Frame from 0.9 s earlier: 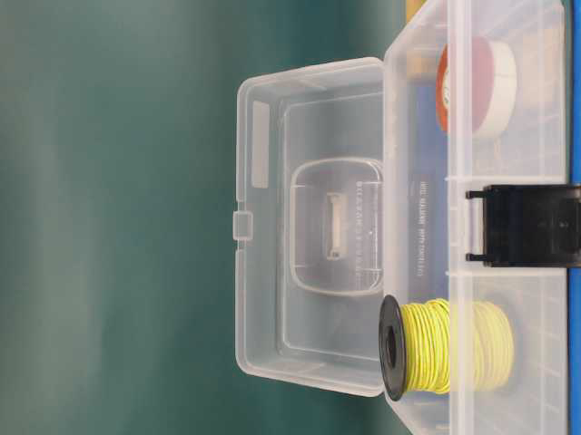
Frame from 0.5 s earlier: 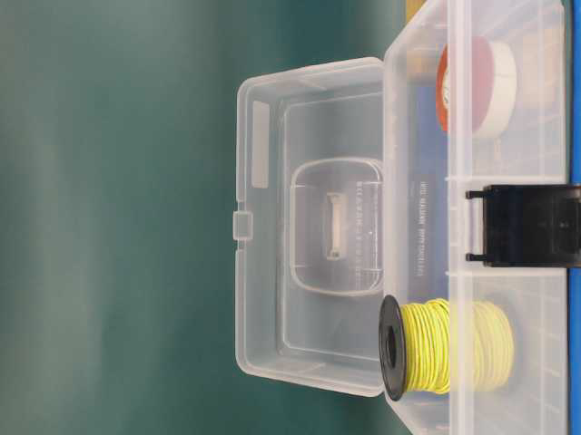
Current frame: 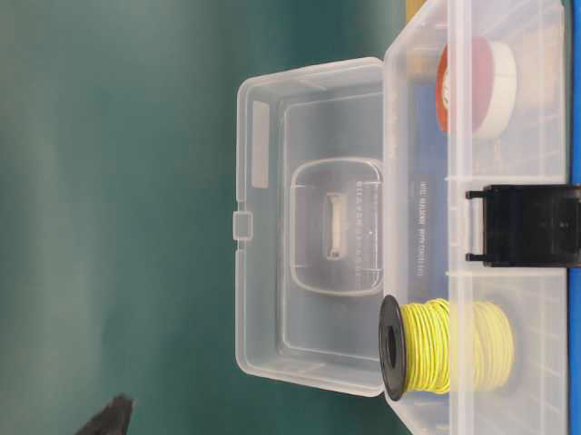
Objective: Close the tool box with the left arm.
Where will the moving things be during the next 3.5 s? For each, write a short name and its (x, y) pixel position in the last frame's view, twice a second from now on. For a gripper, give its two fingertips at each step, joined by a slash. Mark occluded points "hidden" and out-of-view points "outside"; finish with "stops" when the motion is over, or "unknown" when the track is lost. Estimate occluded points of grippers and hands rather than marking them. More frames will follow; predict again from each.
clear plastic toolbox lid: (310, 227) (310, 227) (310, 227) (305, 227) (292, 227) (281, 227) (306, 223) (386, 222)
black robot gripper: (130, 400)/(124, 396) (187, 344)/(182, 340) (239, 311)/(234, 307) (254, 311)/(249, 306) (226, 315)/(221, 309) (205, 328)/(198, 321) (210, 381)/(199, 364) (175, 408)/(168, 395)

